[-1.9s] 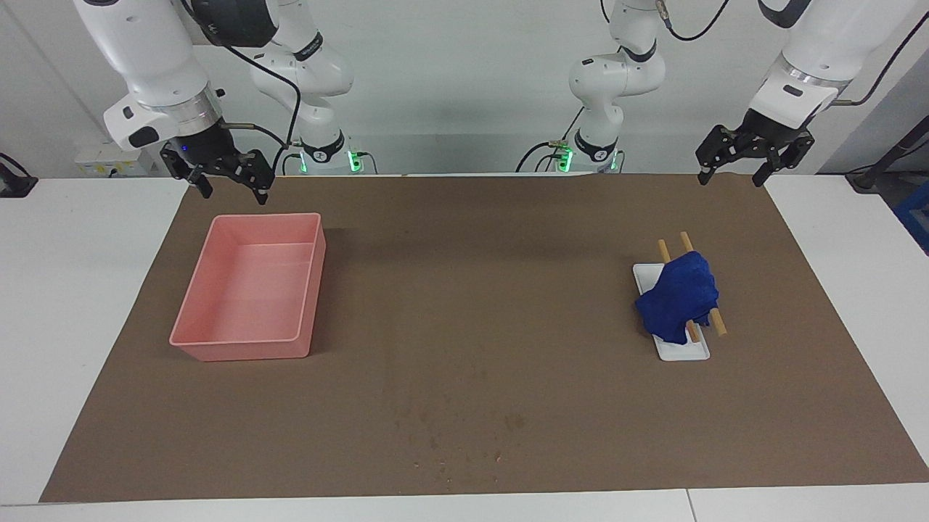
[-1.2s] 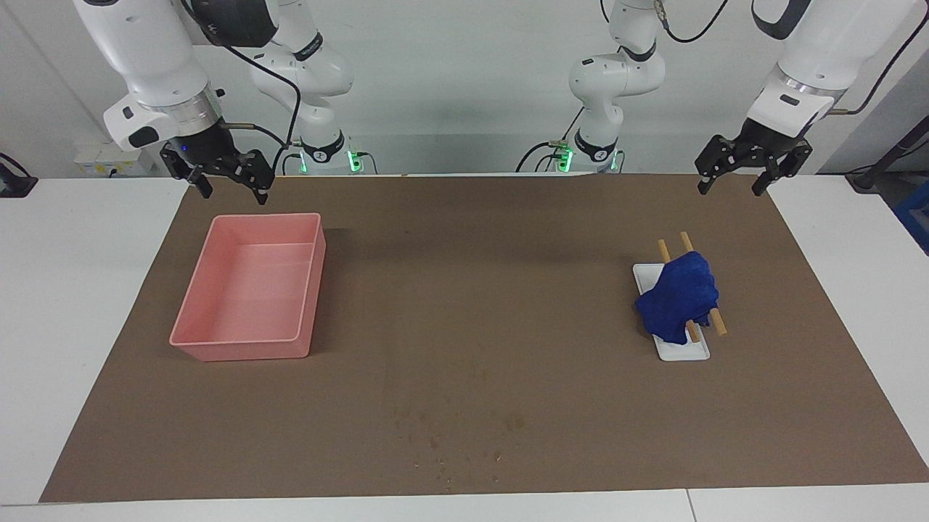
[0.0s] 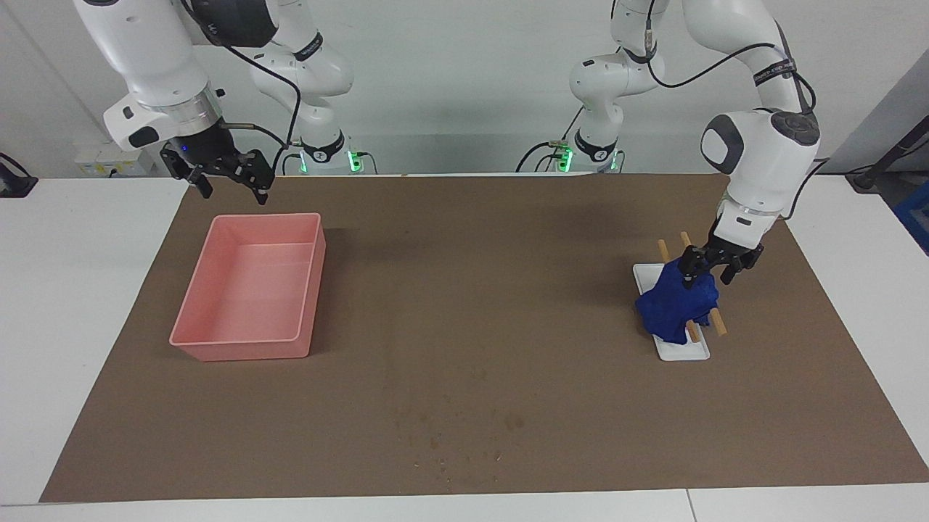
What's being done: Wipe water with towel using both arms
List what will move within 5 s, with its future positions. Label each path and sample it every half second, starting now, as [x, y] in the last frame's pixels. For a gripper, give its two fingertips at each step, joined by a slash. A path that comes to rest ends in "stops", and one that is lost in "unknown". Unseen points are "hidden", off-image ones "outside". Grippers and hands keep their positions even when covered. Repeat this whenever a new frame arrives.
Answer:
blue towel: [678, 297] [678, 297] [678, 297] [679, 297] [679, 297] [679, 297] [680, 298] [681, 299] [681, 300] [673, 281] [664, 262]
robot's left gripper: [689, 288]/[725, 283] [692, 291]/[718, 287] [699, 291]/[713, 289] [696, 291]/[719, 288] [702, 292]/[713, 290] [703, 292]/[713, 290] [704, 293]/[715, 292] [708, 296]/[725, 294] [710, 297]/[725, 295] [716, 296]/[719, 296] [720, 251]/[723, 250]

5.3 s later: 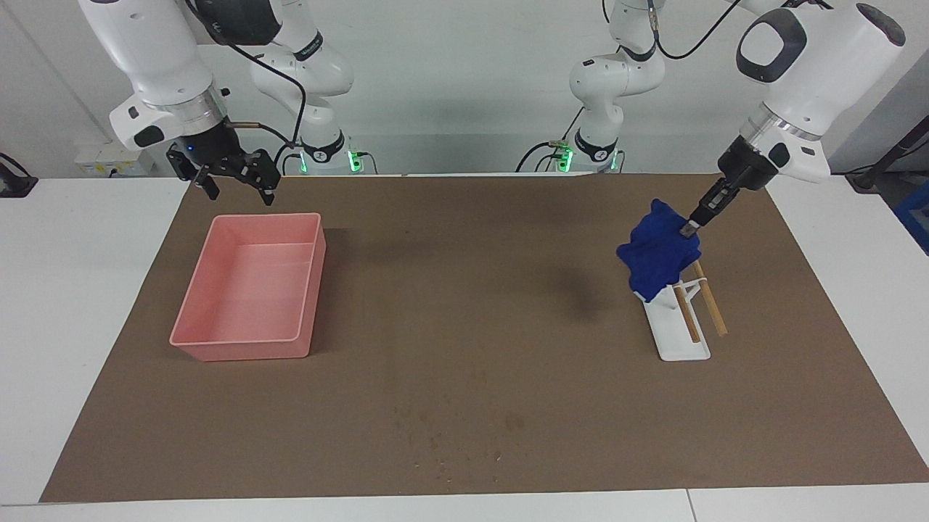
blue towel: [659, 249] [590, 245] [522, 241] [487, 226] [459, 208] [453, 202] [456, 200] [435, 227] [397, 280] [358, 325] [347, 320]
robot's left gripper: [685, 235]/[686, 233] [617, 227]/[615, 224] [552, 218]/[549, 215] [517, 202]/[515, 199] [482, 180]/[480, 177] [468, 167]/[466, 164] [470, 170]/[467, 164] [518, 200]/[498, 174] [584, 236]/[577, 214] [636, 230]/[667, 216] [685, 205]/[733, 198]
robot's right gripper: [218, 196]/[269, 201] [284, 189]/[326, 199] [382, 183]/[405, 201] [435, 188]/[435, 218] [452, 196]/[451, 230] [466, 198]/[466, 218] [465, 207]/[465, 214] [449, 228]/[449, 233] [406, 290]/[410, 294] [360, 326]/[367, 329] [339, 320]/[346, 322]

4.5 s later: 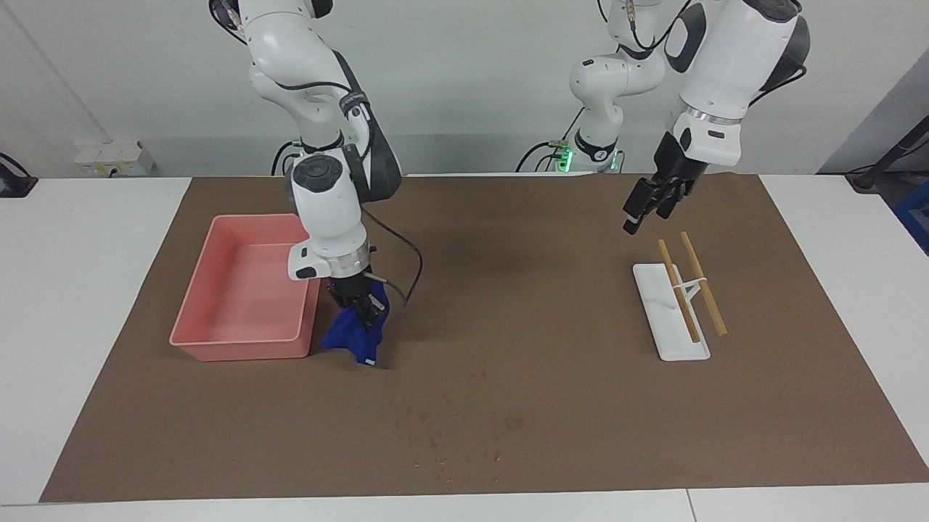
blue towel: [359, 325] [348, 320] [348, 299] [357, 266] [362, 254] [320, 240] [272, 235] [251, 248] [259, 263] [270, 260] [270, 260]
robot's left gripper: [633, 231]/[664, 217] [685, 205]/[733, 198] [696, 212]/[745, 207] [693, 205]/[743, 202] stops
robot's right gripper: [362, 325]/[368, 329] [339, 320]/[346, 323] [352, 293]/[359, 295] [361, 252]/[367, 254] [368, 244]/[375, 246] [330, 228]/[337, 231] [269, 232]/[276, 234] [243, 250]/[250, 252] [242, 260]/[264, 266] [225, 244]/[266, 252] [217, 213]/[267, 217]

